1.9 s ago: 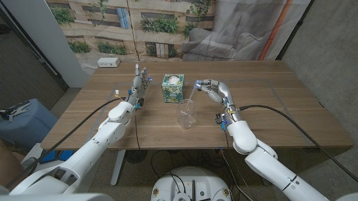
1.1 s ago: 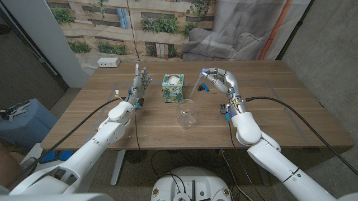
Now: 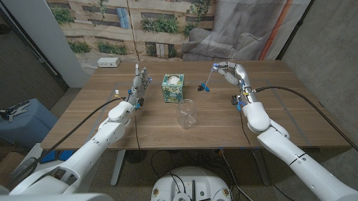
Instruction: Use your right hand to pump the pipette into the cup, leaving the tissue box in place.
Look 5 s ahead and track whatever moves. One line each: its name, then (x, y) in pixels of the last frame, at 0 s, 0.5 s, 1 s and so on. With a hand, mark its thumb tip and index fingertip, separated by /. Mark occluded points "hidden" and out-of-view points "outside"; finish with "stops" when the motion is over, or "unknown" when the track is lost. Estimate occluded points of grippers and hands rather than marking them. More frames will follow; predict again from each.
clear plastic pipette: (209, 78) (213, 79) (213, 82) (212, 86) (211, 89) (210, 91) stops
right robot hand: (213, 68)/(214, 65) (216, 70)/(216, 68) (216, 75)/(216, 72) (215, 79)/(215, 76) (213, 82)/(213, 79) (212, 84)/(212, 81) stops

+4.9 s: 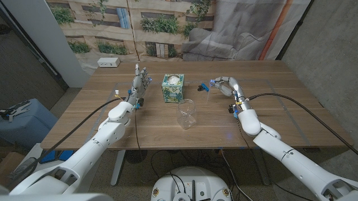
clear plastic pipette: (209, 92) (209, 92) (210, 92) (211, 92) (212, 92) (212, 92) (213, 91) (213, 90) (215, 87) (218, 83) (223, 80)
right robot hand: (211, 84)/(211, 81) (211, 84)/(211, 81) (212, 84)/(212, 81) (213, 84)/(212, 81) (213, 84)/(213, 81) (213, 84)/(213, 81) (214, 83)/(214, 80) (215, 82)/(215, 79) (217, 78)/(217, 76) (219, 75)/(219, 73) (223, 73)/(222, 70)

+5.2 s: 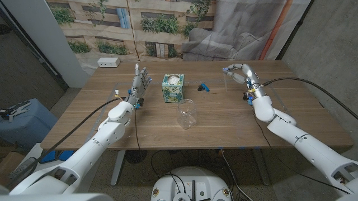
clear plastic pipette: (225, 79) (231, 78) (233, 79) (235, 80) (235, 81) (236, 84) (237, 85) (237, 87) (237, 89) stops
right robot hand: (225, 72)/(224, 69) (229, 72)/(227, 69) (230, 73)/(228, 71) (229, 75)/(227, 73) (229, 78)/(227, 76) (230, 80)/(228, 79) (232, 83)/(229, 82) (232, 86)/(229, 85) (232, 88)/(229, 87) (231, 90)/(229, 89) (230, 91)/(228, 87)

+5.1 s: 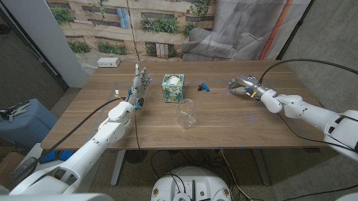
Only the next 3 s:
right robot hand: (230, 92)/(228, 87) (229, 93)/(226, 84) (229, 92)/(225, 82) (227, 88)/(226, 78) (225, 85)/(227, 75) (223, 80)/(228, 73) (223, 77)/(229, 73)

